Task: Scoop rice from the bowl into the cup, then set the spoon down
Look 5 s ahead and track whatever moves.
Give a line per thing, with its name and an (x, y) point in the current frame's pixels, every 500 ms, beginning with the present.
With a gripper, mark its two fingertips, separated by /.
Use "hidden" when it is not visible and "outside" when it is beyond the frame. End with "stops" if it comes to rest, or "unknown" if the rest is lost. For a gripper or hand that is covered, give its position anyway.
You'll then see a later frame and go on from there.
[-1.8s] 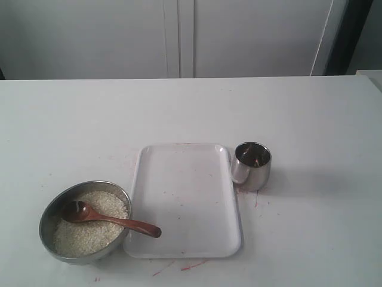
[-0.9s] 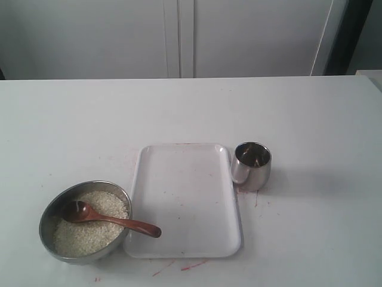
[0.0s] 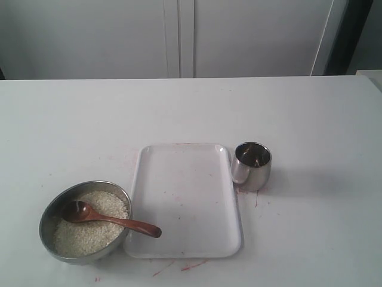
brown wooden spoon: (109, 219) (109, 219) (109, 219) (109, 219) (109, 219) (109, 219) (109, 219) (109, 219) (109, 219) (109, 220) (97, 197)
robot's right gripper: outside outside (373, 55)/(373, 55) (264, 119)/(264, 119) (172, 235)/(172, 235) (122, 206)/(122, 206) (124, 243)/(139, 205) (136, 258)/(147, 221) (130, 253)/(140, 221) (130, 250)/(140, 223) (144, 228)/(149, 217)

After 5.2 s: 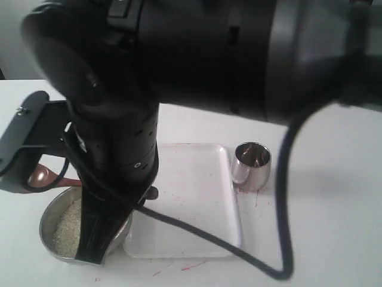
brown wooden spoon: (91, 183) hidden (124, 194) (128, 192) (128, 195) (127, 199) (126, 205) (125, 215) (118, 219) (107, 218) (142, 198)
robot's right gripper: (125, 204)/(129, 190) (156, 188)/(155, 175) (163, 188)/(160, 177) (165, 186)/(163, 175) (162, 186)/(160, 176) (165, 191)/(163, 181) (167, 203)/(166, 193) (163, 221)/(163, 209) (152, 251)/(156, 239) (136, 243)/(141, 232) (175, 226)/(180, 213)

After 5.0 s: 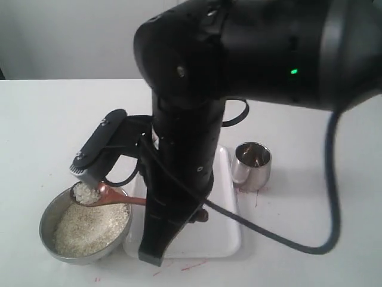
brown wooden spoon: (136, 203) (223, 129) (287, 157) (306, 173) (301, 168) (297, 152) (299, 145) (304, 137) (310, 127) (305, 125) (302, 123)
robot's right gripper: (173, 228)/(177, 215) (251, 161)/(258, 151) (322, 192)/(329, 183) (323, 203)/(330, 195) (315, 184)/(321, 176) (321, 167)/(325, 158) (327, 160)/(329, 151) (329, 145)/(330, 134) (347, 127)/(346, 117) (341, 122)/(338, 111) (332, 140)/(336, 130)

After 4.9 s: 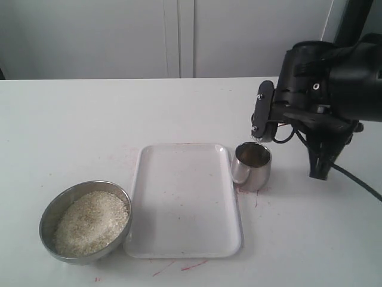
brown wooden spoon: (305, 123) (291, 124) (254, 162) (200, 129) (175, 115) (171, 146) (172, 172) (174, 182) (176, 186) (180, 191) (181, 190)
robot's right gripper: (338, 134)/(340, 123) (307, 153)/(317, 147) (268, 199)/(279, 193) (204, 170)/(217, 166) (168, 150)/(182, 151) (150, 180)/(163, 180) (170, 211)/(181, 210) (172, 221)/(182, 220) (174, 212)/(184, 212) (176, 224)/(186, 225) (177, 219)/(187, 219)

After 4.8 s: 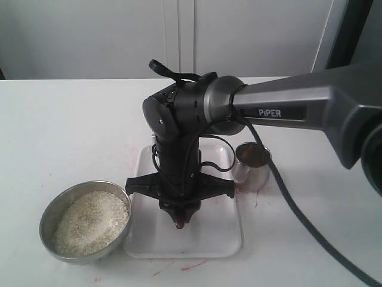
brown wooden spoon: (181, 187) (181, 193) (181, 200) stops
robot's right gripper: (176, 219)/(186, 219) (177, 218)/(186, 218) (172, 218)/(190, 218) (176, 206)/(196, 203) (197, 203)/(221, 192) outside (297, 267)/(305, 257) (274, 159)/(282, 150) outside outside outside

